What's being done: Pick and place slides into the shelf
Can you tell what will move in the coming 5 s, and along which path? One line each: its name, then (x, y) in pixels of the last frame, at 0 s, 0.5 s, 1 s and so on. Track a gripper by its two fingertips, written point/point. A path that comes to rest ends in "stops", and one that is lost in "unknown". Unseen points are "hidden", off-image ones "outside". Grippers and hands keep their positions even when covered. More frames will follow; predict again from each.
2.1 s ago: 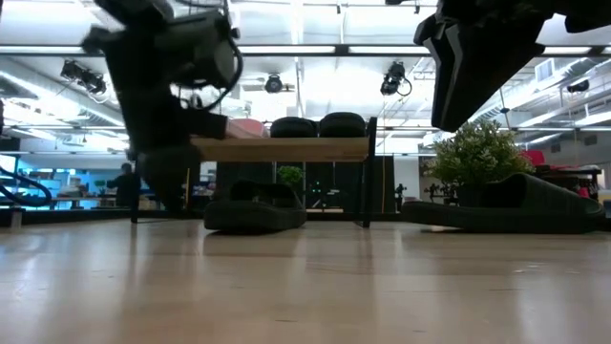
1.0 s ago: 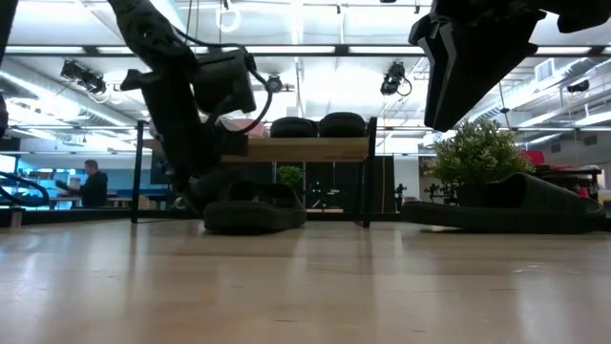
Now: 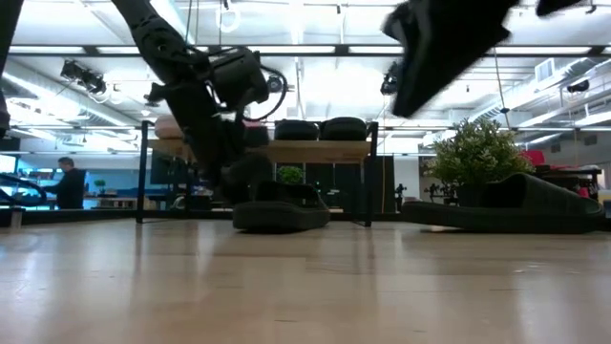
black slide sandal: (281, 208) (281, 208) (281, 208) (281, 208) (277, 208) (257, 208) (238, 208) (226, 207) stops
wooden shoe shelf with black legs: (258, 168) (258, 168) (258, 168) (258, 168) (258, 168) (257, 167) (251, 160) (247, 157) (247, 160) stops
robot's left gripper: (249, 216)/(249, 216) (212, 204)/(212, 204) (230, 137)/(231, 137) (230, 131)/(231, 131) (227, 134)/(227, 134) (226, 135)/(226, 134) (227, 130)/(228, 129) (190, 152)/(190, 152) (212, 144)/(213, 144) (234, 139)/(235, 139) (196, 163)/(196, 163)
robot's right gripper: (406, 115)/(397, 113) (405, 141)/(400, 139) (357, 191)/(357, 190) (332, 195)/(332, 195) (321, 214)/(321, 214) (300, 218)/(300, 218) (263, 186)/(263, 186) (256, 182)/(256, 182) (266, 192)/(266, 192) (266, 216)/(266, 216) (259, 222)/(259, 222)

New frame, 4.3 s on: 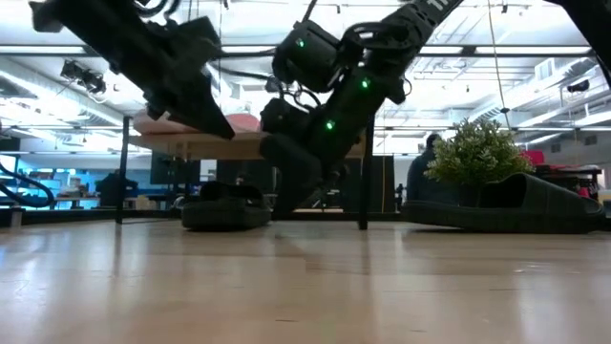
black slide sandal: (226, 207) (226, 207) (226, 207) (231, 207) (238, 207) stops
robot's left gripper: (232, 135)/(233, 135) (224, 144)/(224, 144) (184, 208)/(184, 208) (206, 228)/(206, 228) (213, 224)/(213, 224) (234, 213)/(234, 213) (251, 191)/(252, 191) stops
robot's right gripper: (272, 215)/(272, 215) (260, 221)/(260, 221) (255, 203)/(255, 203) (254, 169)/(254, 169) (257, 170)/(257, 170) (375, 174)/(375, 174) (463, 146)/(467, 145) (449, 155)/(454, 150) (476, 150)/(486, 144) (520, 173)/(530, 163) (510, 182)/(521, 173)

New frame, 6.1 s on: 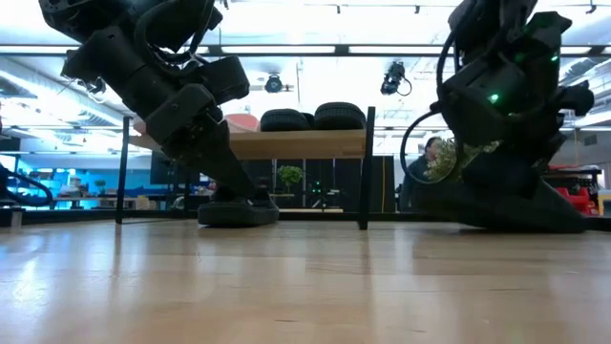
black slide sandal: (500, 203) (453, 147) (348, 87) (296, 189) (284, 195) (264, 187) (291, 151) (285, 194) (276, 201) (276, 201) (271, 205)
robot's left gripper: (253, 192)/(253, 192) (253, 191)/(253, 191) (222, 117)/(222, 117) (211, 107)/(211, 107) (206, 104)/(206, 103) (196, 86)/(195, 83) (224, 87)/(224, 85) (231, 103)/(231, 102) (249, 139)/(249, 139) (271, 203)/(271, 203) (282, 214)/(283, 214)
robot's right gripper: (526, 183)/(527, 181) (476, 140)/(476, 139) (358, 111)/(358, 111) (320, 176)/(321, 174) (306, 186)/(312, 182) (307, 159)/(314, 159) (303, 173)/(311, 171) (301, 168)/(308, 165) (306, 179)/(314, 178) (306, 179)/(313, 178) (301, 170)/(310, 171)

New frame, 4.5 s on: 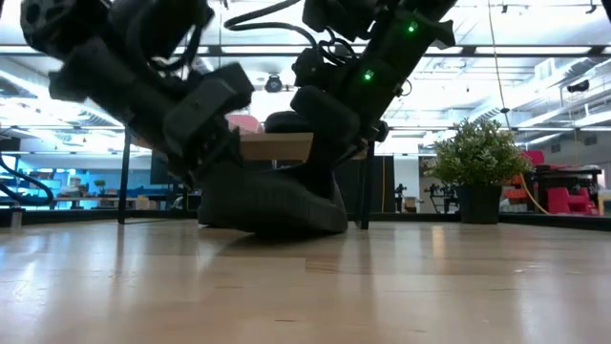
black slide sandal: (276, 201) (271, 205) (268, 208) (270, 207) (271, 205) (272, 205) (272, 205) (272, 205) (286, 206) (301, 207) (306, 206)
robot's left gripper: (271, 203)/(271, 203) (282, 214)/(283, 214) (291, 208)/(291, 208) (295, 157)/(295, 156) (293, 161)/(293, 160) (290, 168)/(290, 167) (243, 156)/(242, 155) (250, 199)/(250, 198) (280, 231)/(280, 230) (293, 231)/(293, 231) (301, 217)/(301, 216)
robot's right gripper: (306, 179)/(313, 178) (301, 170)/(310, 171) (261, 129)/(268, 136) (339, 187)/(345, 188) (363, 229)/(363, 229) (336, 219)/(336, 219) (347, 223)/(347, 223) (340, 213)/(340, 213) (309, 174)/(309, 174) (334, 129)/(334, 129) (340, 117)/(340, 117)

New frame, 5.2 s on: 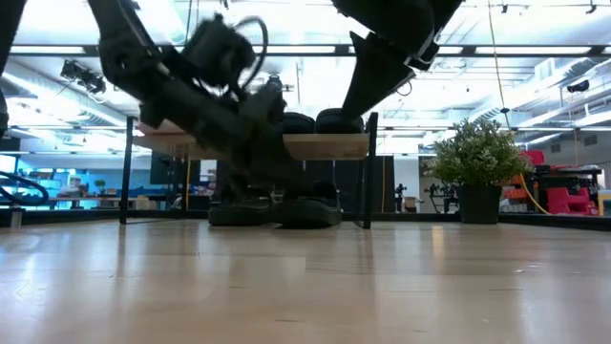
robot's left gripper: (309, 189)/(310, 188) (240, 189)/(240, 189) (199, 198)/(199, 198) (208, 200)/(208, 200) (215, 218)/(215, 218) (246, 216)/(246, 216) (259, 209)/(259, 209) (267, 168)/(268, 168) (266, 123)/(266, 123) stops
robot's right gripper: (344, 120)/(345, 120) (387, 130)/(387, 130) (386, 131)/(387, 131) (386, 131)/(387, 131) (386, 131)/(387, 130) (384, 130)/(384, 130) (381, 129)/(381, 128) (349, 127)/(350, 126) (314, 175)/(316, 166) (317, 202)/(318, 190) (313, 207)/(315, 197)

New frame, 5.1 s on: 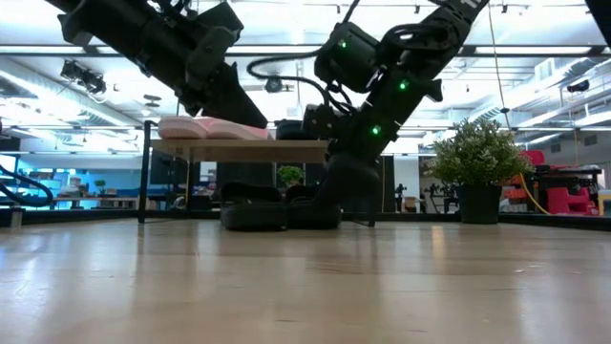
black slide sandal: (313, 206) (313, 207) (324, 206) (333, 201) (338, 204) stops
robot's left gripper: (266, 124)/(266, 124) (264, 127)/(264, 127) (263, 128)/(263, 127) (263, 128)/(263, 128) (263, 128)/(264, 127) (263, 128)/(264, 127) (263, 128)/(264, 127) (262, 126)/(263, 126) (259, 84)/(259, 83) (239, 11)/(239, 10) (237, 13)/(236, 9)
robot's right gripper: (312, 209)/(314, 200) (311, 223)/(311, 217) (321, 220)/(322, 218) (336, 210)/(336, 208) (342, 208)/(341, 206) (344, 211)/(342, 207) (345, 211)/(342, 200) (349, 210)/(345, 198) (302, 170)/(300, 160) (267, 179)/(267, 167) (244, 210)/(244, 193)

